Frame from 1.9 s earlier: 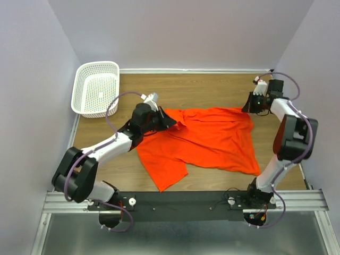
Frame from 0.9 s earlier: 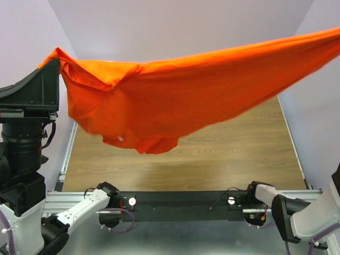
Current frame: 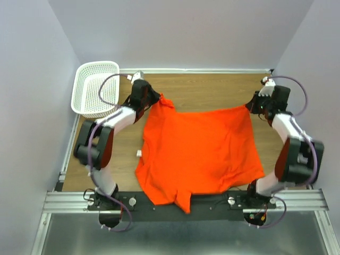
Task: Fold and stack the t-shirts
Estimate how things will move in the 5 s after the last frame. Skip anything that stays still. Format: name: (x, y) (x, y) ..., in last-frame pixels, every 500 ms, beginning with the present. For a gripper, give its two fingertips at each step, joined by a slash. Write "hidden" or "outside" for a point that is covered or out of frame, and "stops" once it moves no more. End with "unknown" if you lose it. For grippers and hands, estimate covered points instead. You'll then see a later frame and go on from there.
orange t-shirt: (196, 151) (194, 133) (193, 131) (193, 131) (193, 131) (193, 131) (193, 131) (193, 132) (194, 119) (207, 67) (195, 88)
robot's left gripper: (160, 94)/(160, 94) (161, 76)/(161, 76) (154, 71)/(160, 66) (128, 107)/(141, 102) (132, 150)/(143, 143) (136, 160)/(145, 154) (144, 157)/(144, 157) (144, 155)/(144, 155) (138, 129)/(138, 129) (147, 11)/(147, 11) (146, 73)/(146, 73)
robot's right gripper: (247, 105)/(247, 105) (244, 96)/(244, 96) (244, 88)/(253, 91) (242, 120)/(254, 112) (242, 146)/(252, 137) (243, 149)/(253, 140) (244, 158)/(251, 148) (246, 156)/(247, 154) (254, 131)/(254, 131) (280, 22)/(280, 22) (263, 82)/(263, 82)

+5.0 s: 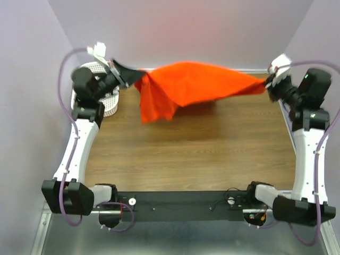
orange t-shirt: (194, 89) (192, 131) (193, 132) stops
robot's left gripper: (146, 73)/(146, 73) (148, 143)/(148, 143) (144, 154)/(146, 153) (136, 118)/(145, 118) (135, 102)/(145, 102) (129, 96)/(140, 97) stops
robot's right gripper: (263, 83)/(263, 83) (249, 144)/(249, 144) (249, 155)/(251, 151) (242, 138)/(249, 132) (241, 117)/(249, 115) (239, 113)/(245, 112) (241, 112)/(241, 112) (216, 137)/(220, 131) (225, 120)/(231, 118) (225, 123)/(232, 121) (227, 124)/(232, 123)

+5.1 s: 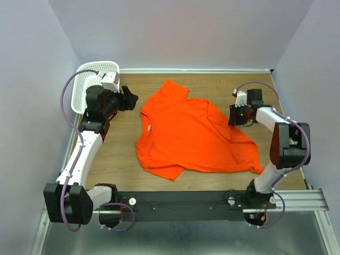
robot's left gripper: (127, 95)/(138, 96) (127, 95)/(138, 96) (131, 95)/(140, 96) (147, 79)/(154, 80) (160, 76)/(166, 76) (164, 83)/(168, 82) (162, 83)/(167, 81) (159, 84)/(164, 83) (161, 87)/(161, 87) (156, 98)/(156, 98) (149, 91)/(152, 90)
robot's right gripper: (228, 124)/(232, 123) (229, 124)/(229, 124) (233, 111)/(233, 111) (241, 100)/(241, 100) (248, 97)/(248, 97) (245, 98)/(245, 98) stops

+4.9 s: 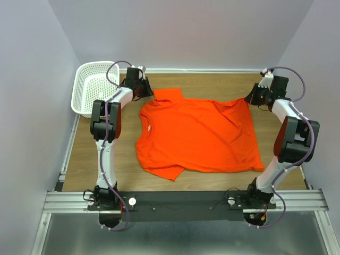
orange t-shirt: (195, 134) (195, 134) (195, 134) (194, 124) (192, 114) (187, 98) (182, 90) (195, 150) (182, 151) (183, 137) (183, 134)
robot's left gripper: (150, 94)/(152, 94) (150, 91)/(153, 90) (153, 90)/(156, 89) (155, 90)/(155, 90) (153, 74)/(153, 74) (127, 32)/(127, 32) outside (112, 52)/(112, 52) (151, 83)/(151, 83) (153, 71)/(153, 71) (152, 78)/(152, 78)
robot's right gripper: (245, 99)/(245, 99) (245, 99)/(245, 99) (245, 99)/(245, 99) (245, 99)/(245, 99) (249, 94)/(249, 94) (285, 50)/(285, 50) outside (286, 63)/(286, 63) (239, 113)/(239, 113) (243, 100)/(243, 100) (244, 97)/(244, 97)

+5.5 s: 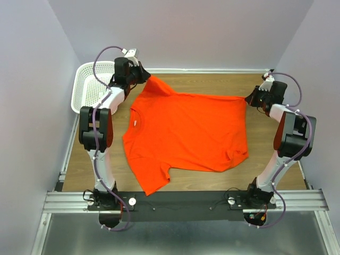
orange t-shirt: (183, 134) (183, 135) (183, 136) (183, 138) (182, 139) (182, 140) stops
robot's left gripper: (149, 74)/(149, 74) (148, 78)/(148, 78) (146, 81)/(146, 81) (145, 85)/(145, 85) (144, 89)/(144, 89) (144, 91)/(144, 91) (144, 93)/(144, 93) (144, 95)/(144, 95) (144, 98)/(144, 98) (144, 103)/(144, 103) (144, 107)/(144, 107)
robot's right gripper: (246, 99)/(246, 99) (246, 100)/(246, 100) (248, 101)/(248, 101) (249, 104)/(249, 104) (249, 106)/(249, 106) (249, 109)/(249, 109) (247, 112)/(247, 112) (248, 113)/(248, 113) (246, 117)/(254, 116) (245, 118)/(253, 116) (244, 119)/(252, 118)

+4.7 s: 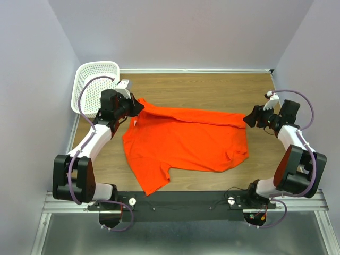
robot's left gripper: (144, 106)/(144, 106) (143, 109)/(143, 109) (144, 111)/(144, 111) (146, 114)/(146, 114) (150, 120)/(150, 120) (138, 116)/(149, 117) (150, 117)/(158, 119) (155, 122)/(161, 124) (158, 124)/(160, 125) (161, 123)/(161, 123) (157, 122)/(161, 123)

